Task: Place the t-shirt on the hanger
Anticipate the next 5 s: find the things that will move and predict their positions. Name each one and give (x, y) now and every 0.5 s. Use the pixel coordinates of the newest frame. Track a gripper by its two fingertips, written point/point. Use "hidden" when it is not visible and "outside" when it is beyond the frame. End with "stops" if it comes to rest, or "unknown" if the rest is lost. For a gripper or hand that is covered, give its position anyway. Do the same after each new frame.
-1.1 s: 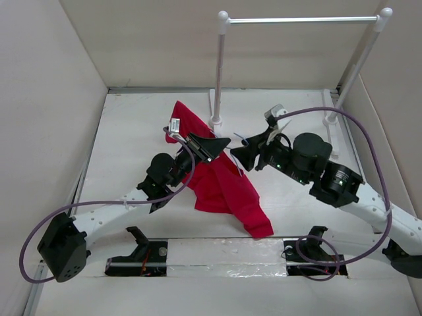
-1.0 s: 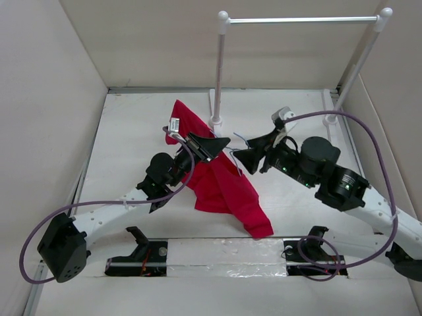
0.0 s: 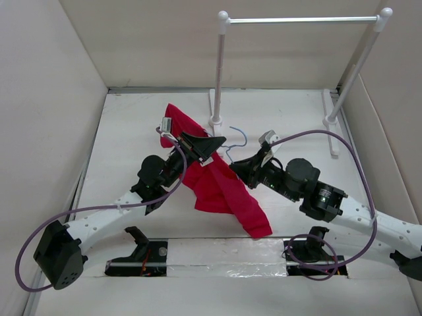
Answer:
red t-shirt: (215, 175) (215, 176) (215, 176) (229, 169) (243, 161) (270, 144) (275, 142) (282, 126) (290, 120) (297, 121) (306, 123)
blue wire hanger: (220, 149) (219, 151) (225, 150) (245, 139) (265, 129) (305, 103) (320, 84) (326, 65) (336, 60) (345, 61) (353, 62)
robot's left gripper: (223, 137)/(223, 137) (222, 139)/(222, 139) (221, 140)/(223, 138) (190, 127)/(200, 126) (186, 133)/(202, 132) (205, 137)/(205, 137) (208, 162)/(210, 163) stops
robot's right gripper: (230, 162)/(231, 161) (227, 163)/(231, 160) (233, 161)/(233, 161) (252, 148)/(252, 148) (275, 138)/(275, 138) (310, 109)/(310, 109) (325, 89)/(325, 89) (332, 61)/(332, 61) (346, 54)/(346, 54) (348, 58)/(348, 58) (345, 52)/(365, 59)

